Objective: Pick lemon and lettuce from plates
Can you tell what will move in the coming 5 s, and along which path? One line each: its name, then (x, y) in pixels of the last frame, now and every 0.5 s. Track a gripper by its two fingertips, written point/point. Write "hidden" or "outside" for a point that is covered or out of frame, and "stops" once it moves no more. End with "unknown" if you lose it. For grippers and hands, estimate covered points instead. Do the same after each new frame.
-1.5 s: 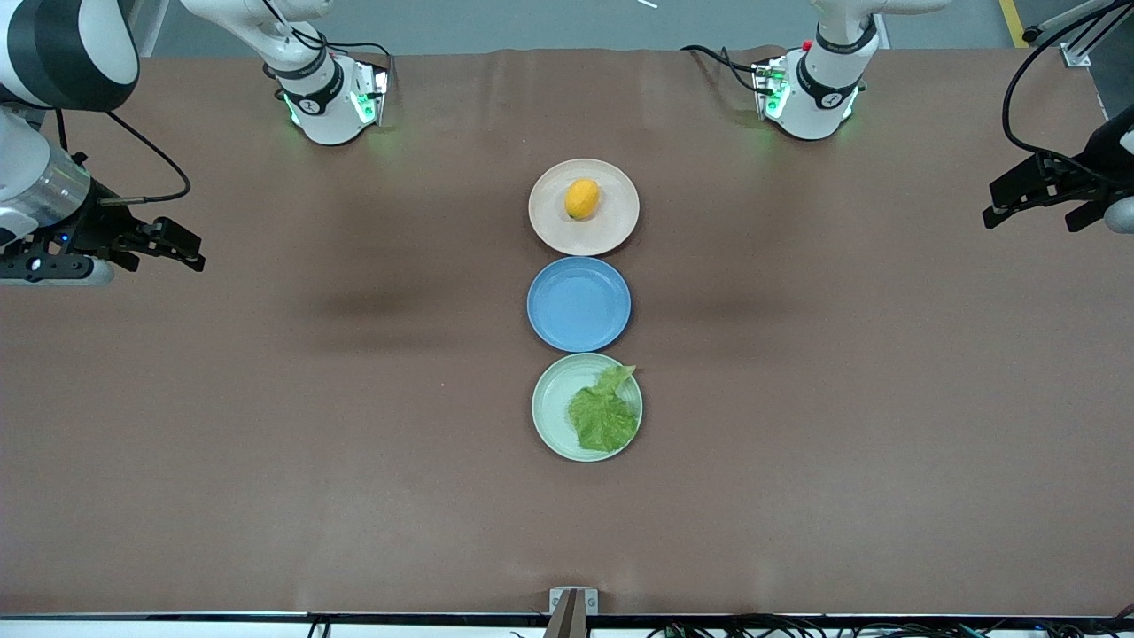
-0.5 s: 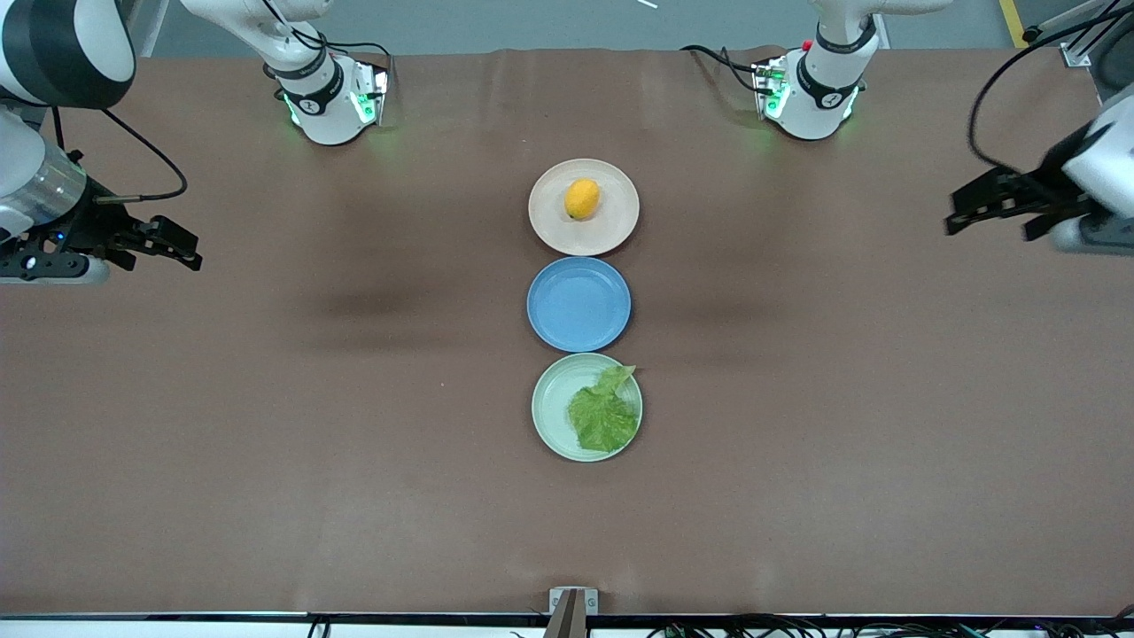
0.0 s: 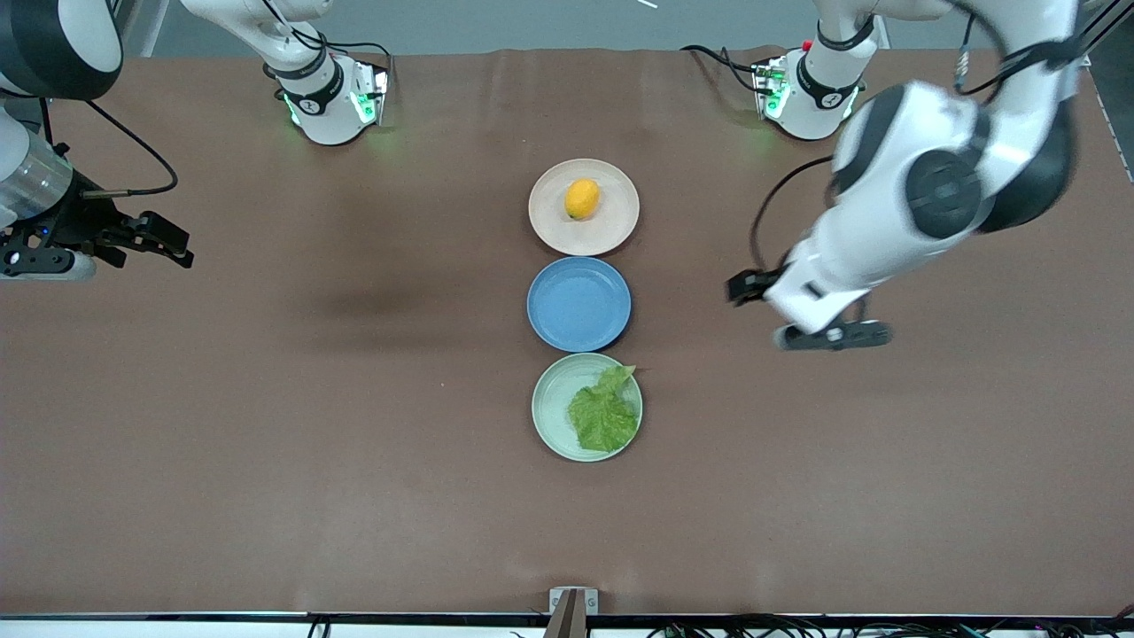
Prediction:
yellow lemon: (581, 198) (581, 198) (581, 198) (581, 198) (581, 198) (581, 199) (583, 202) (563, 212) (507, 241) (371, 294) (326, 327)
green lettuce leaf: (604, 411) (604, 411) (604, 411) (604, 411) (604, 411) (604, 411) (597, 413) (605, 415) (623, 421) (730, 393) (782, 370)
robot's left gripper: (737, 301)/(797, 299) (627, 355)/(677, 345) (609, 414)/(653, 398) (597, 425)/(636, 409) (590, 420)/(628, 405) (594, 418)/(627, 405) (602, 416)/(617, 410) (606, 416)/(607, 416) (618, 422)/(619, 422) (750, 404)/(751, 403) (801, 373)/(801, 372)
robot's right gripper: (126, 262)/(188, 262) (138, 274)/(198, 275) (227, 302)/(279, 309) (397, 248)/(446, 267) (524, 203)/(567, 221) (551, 197)/(590, 215) (560, 197)/(596, 215) (569, 204)/(593, 216) (498, 241)/(528, 252) (345, 308)/(378, 310) (307, 342)/(338, 340)

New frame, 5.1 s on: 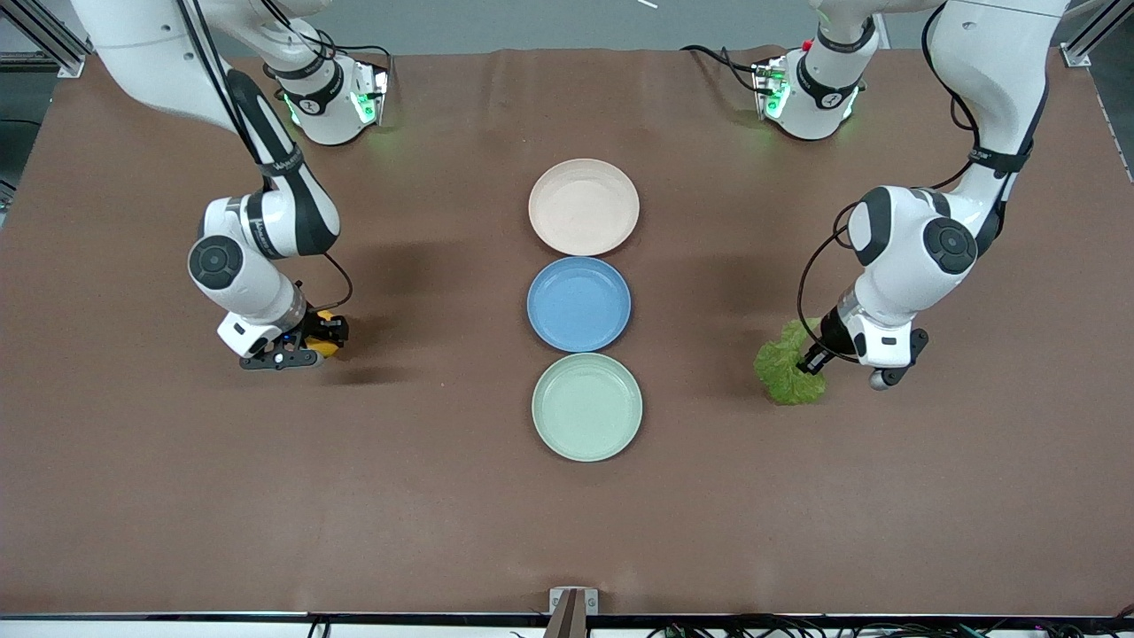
robot's left gripper: (803, 369)/(803, 368) (817, 360)/(818, 358) (819, 378)/(845, 359) (870, 358)/(920, 351) (948, 291)/(1011, 284) (1019, 231)/(1094, 225) (1015, 229)/(1090, 225) (1011, 228)/(1086, 225) (1012, 228)/(1087, 224) (1010, 228)/(1085, 224) (1003, 228)/(1079, 225)
robot's right gripper: (308, 344)/(338, 342) (309, 345)/(340, 342) (281, 353)/(329, 348) (186, 327)/(245, 325) (146, 313)/(209, 313) (129, 309)/(193, 310) (138, 318)/(201, 317) (125, 297)/(190, 295) (133, 267)/(197, 266) (129, 245)/(193, 243) (127, 239)/(192, 237)

